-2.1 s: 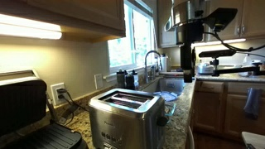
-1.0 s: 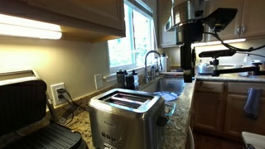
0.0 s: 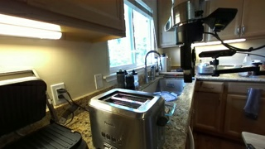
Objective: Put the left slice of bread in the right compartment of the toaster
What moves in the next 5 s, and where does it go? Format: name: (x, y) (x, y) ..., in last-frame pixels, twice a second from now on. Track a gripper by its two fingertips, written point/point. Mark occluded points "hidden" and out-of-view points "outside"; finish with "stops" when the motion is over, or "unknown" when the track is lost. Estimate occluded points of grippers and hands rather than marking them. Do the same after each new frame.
gripper: (191, 77)/(188, 82) (191, 77)/(188, 82) (191, 77)/(188, 82) (191, 77)/(188, 83) (191, 74)/(186, 79) (189, 72)/(182, 77) (184, 77)/(176, 82) (179, 78)/(172, 83) (175, 80)/(168, 84) (173, 81)/(167, 85) (174, 83)/(168, 86)

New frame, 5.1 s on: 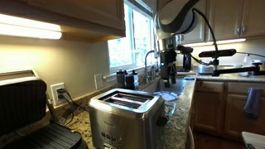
gripper: (174, 83)/(168, 87) (173, 88)/(168, 92) (172, 91)/(167, 96) (172, 93)/(167, 98) (173, 96)/(167, 101) (171, 99)/(167, 104) (170, 102)/(165, 107) (172, 104)/(168, 110) (172, 106)/(167, 112) (171, 104)/(166, 109) (168, 103)/(162, 108)

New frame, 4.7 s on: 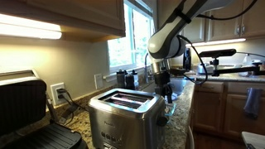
gripper: (170, 103)/(164, 108) (167, 103)/(161, 109) (166, 105)/(161, 110) (166, 105)/(160, 110) (164, 105)/(158, 110) (162, 105)/(156, 111) (160, 107)/(157, 111) (159, 109)/(158, 110) (157, 106)/(156, 107) (154, 97)/(153, 97) (155, 91)/(155, 92)

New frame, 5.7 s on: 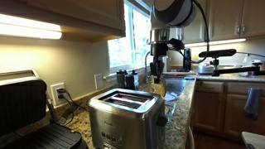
slice of bread: (156, 87) (157, 83) (157, 80) (155, 80) (152, 79) (150, 77) (148, 77) (147, 77) (146, 78) (144, 80) (142, 81)
gripper: (158, 83)/(157, 83) (159, 79)/(158, 79) (158, 76)/(157, 76) (156, 76)/(155, 76) (154, 73)/(154, 74) (152, 72)/(151, 73) (149, 72)/(148, 72) (149, 72)/(148, 73) (148, 73)/(147, 74) (147, 75)/(146, 75) (143, 76)/(142, 77)

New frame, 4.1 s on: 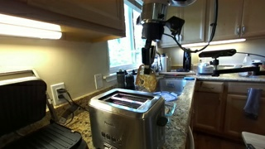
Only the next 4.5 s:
slice of bread: (146, 79) (143, 80) (141, 81) (138, 83) (136, 85) (135, 85) (134, 86) hidden hidden hidden
gripper: (148, 74)/(147, 74) (146, 75)/(145, 76) (142, 77)/(141, 77) (139, 78)/(138, 78) (137, 80)/(136, 81) (136, 81)/(135, 81) (135, 81)/(134, 81) (134, 82)/(133, 82) (134, 84)/(132, 85) (135, 81)/(130, 85)

